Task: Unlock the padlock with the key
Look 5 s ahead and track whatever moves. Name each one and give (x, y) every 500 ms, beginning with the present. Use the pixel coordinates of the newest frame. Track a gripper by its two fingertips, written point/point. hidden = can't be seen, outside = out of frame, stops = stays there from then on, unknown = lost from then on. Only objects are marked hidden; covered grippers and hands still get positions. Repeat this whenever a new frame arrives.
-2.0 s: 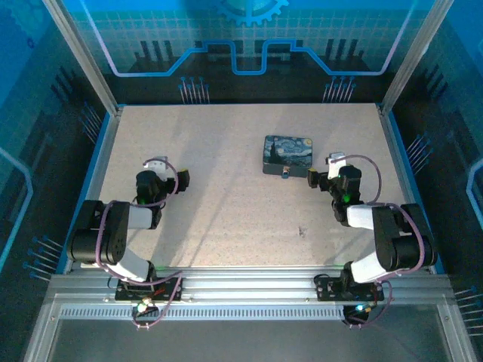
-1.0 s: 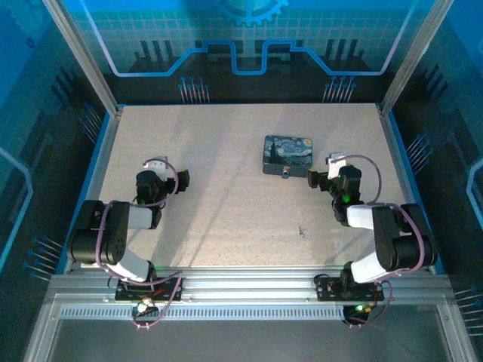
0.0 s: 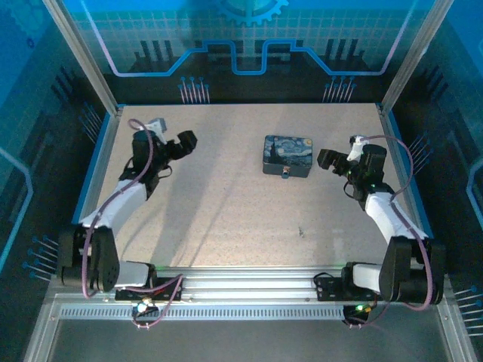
Starry Night tin box: (288, 156) (288, 156) (288, 156) (285, 157) (269, 164) (258, 169) (252, 172) stops
small blue padlock: (285, 174) (285, 174) (285, 174) (281, 174) (266, 182) (254, 187) (248, 191) stops
robot's left gripper: (171, 143)/(192, 135) (231, 149)/(247, 141) (255, 150)/(268, 142) (261, 152)/(274, 144) (246, 158)/(260, 150) (229, 164)/(244, 156) (213, 158)/(230, 149) (218, 188)/(237, 184) (224, 204)/(243, 200) stops
robot's right gripper: (322, 152)/(344, 158) (310, 149)/(326, 158) (303, 145)/(317, 155) (293, 148)/(306, 157) (278, 155)/(292, 163) (261, 168)/(276, 174) (274, 167)/(295, 171) (286, 214)/(305, 212) (294, 235)/(306, 232) (297, 237)/(306, 235) (299, 237)/(307, 236)

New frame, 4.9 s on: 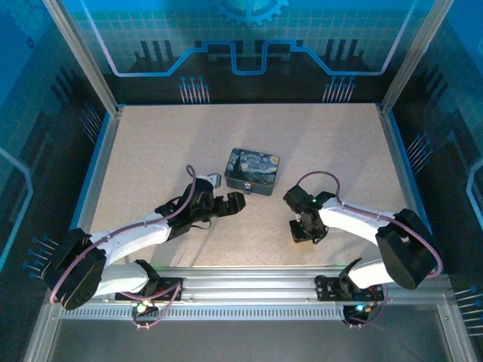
small silver key: hidden hidden hidden hidden hidden hidden hidden hidden (270, 192) (261, 176) (254, 168)
robot's left gripper: (224, 203)/(243, 200) (224, 205)/(243, 201) (224, 205)/(243, 201) (222, 202)/(241, 198) (222, 201)/(241, 196) (222, 201)/(241, 196) (222, 201)/(241, 195) (223, 198)/(240, 191) (227, 195)/(241, 186) (224, 174)/(237, 165) (233, 160)/(243, 155)
robot's right gripper: (299, 237)/(306, 236) (300, 236)/(305, 236) (302, 236)/(303, 235) (302, 230)/(302, 230) (296, 227)/(304, 226) (296, 229)/(300, 229) (297, 229)/(299, 229) (295, 226)/(295, 226) (280, 205)/(280, 205) (264, 178)/(264, 178) (258, 168)/(258, 168)

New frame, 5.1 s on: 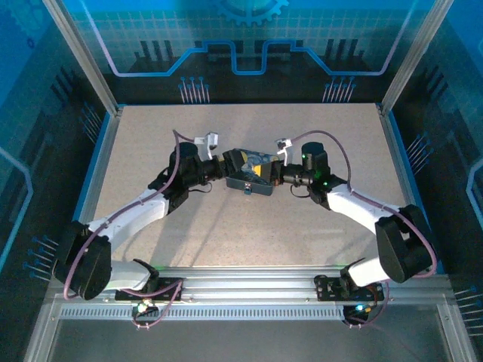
small silver key: (254, 167) (248, 170) (244, 170) (246, 172) (245, 173) (247, 173) (249, 173) (264, 178) (294, 185) (310, 193) (314, 195)
robot's left gripper: (236, 162)/(246, 157) (242, 166)/(252, 162) (246, 163)/(246, 163) (246, 163)/(246, 163) (246, 163)/(246, 163) (246, 163)/(246, 163) (243, 163)/(249, 161) (226, 158)/(243, 158) (240, 158)/(259, 159) (260, 157)/(281, 161) (269, 159)/(290, 164)
robot's right gripper: (256, 168)/(256, 168) (251, 171)/(251, 171) (247, 172)/(247, 172) (247, 175)/(248, 174) (245, 176)/(247, 175) (246, 174)/(246, 174) (249, 174)/(249, 174) (266, 182)/(266, 182) (295, 190)/(296, 190) (313, 199)/(313, 199) (315, 200)/(315, 200)

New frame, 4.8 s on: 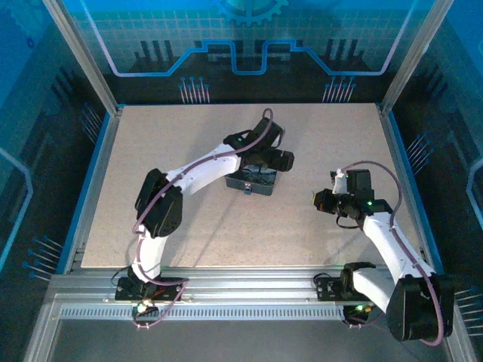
small silver key: (314, 195) (313, 196) (311, 197) (300, 192) (283, 181) (267, 171) (260, 169) stops
robot's left gripper: (266, 157)/(287, 163) (273, 162)/(292, 168) (276, 169)/(294, 177) (272, 169)/(291, 178) (227, 176)/(247, 180) (225, 190)/(241, 193) (230, 194)/(244, 197) (234, 194)/(246, 197) (236, 194)/(247, 197) (238, 192)/(248, 194) (240, 191)/(248, 193)
robot's right gripper: (315, 199)/(315, 200) (314, 201)/(314, 201) (313, 202)/(313, 202) (303, 199)/(303, 199) (284, 184)/(284, 184) (265, 173)/(265, 173) (261, 173)/(261, 173) stops

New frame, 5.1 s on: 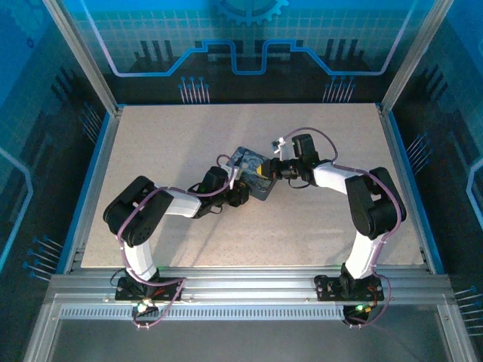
small silver key: (257, 168) (257, 168) (257, 169) (260, 172) (265, 177) (264, 191) (260, 198) (258, 198) (258, 196) stops
robot's left gripper: (240, 191)/(248, 193) (242, 191)/(248, 193) (244, 191)/(248, 192) (247, 196)/(250, 196) (249, 194)/(252, 193) stops
robot's right gripper: (258, 171)/(258, 171) (258, 171)/(258, 171) (259, 171)/(259, 171) (260, 162)/(260, 162) (271, 176)/(271, 176) (266, 196)/(266, 196) (263, 203)/(263, 203) (262, 203)/(262, 202) (261, 200)/(261, 199) stops

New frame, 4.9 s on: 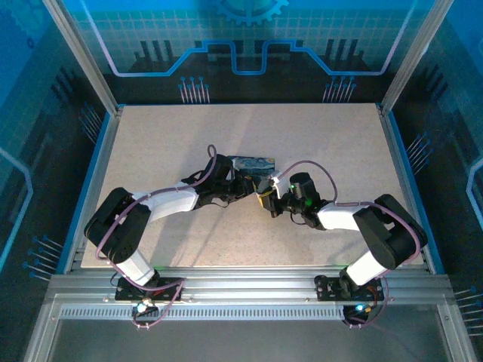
Starry Night tin box: (251, 176) (251, 176) (251, 176) (251, 176) (250, 175) (249, 174) (247, 172) stops
small silver key: (257, 194) (257, 194) (257, 194) (257, 192) (257, 191) (256, 189) (255, 186) (254, 183) (254, 181) (255, 187) (253, 194)
robot's left gripper: (251, 191)/(254, 190) (251, 191)/(254, 190) (251, 191)/(254, 189) (251, 190)/(254, 189) (252, 189)/(254, 187) (251, 188)/(254, 186) (250, 185)/(253, 184) (251, 183)/(253, 182) (250, 181)/(253, 180) (252, 185)/(255, 183) (248, 195)/(256, 191)
robot's right gripper: (260, 198)/(261, 198) (260, 198)/(261, 198) (260, 198)/(260, 198) (260, 197)/(260, 197) (260, 195)/(260, 195) (259, 194)/(259, 194) (257, 189)/(257, 189) (256, 186)/(256, 186) (255, 183)/(255, 183) (257, 188)/(257, 188) (254, 197)/(254, 197)

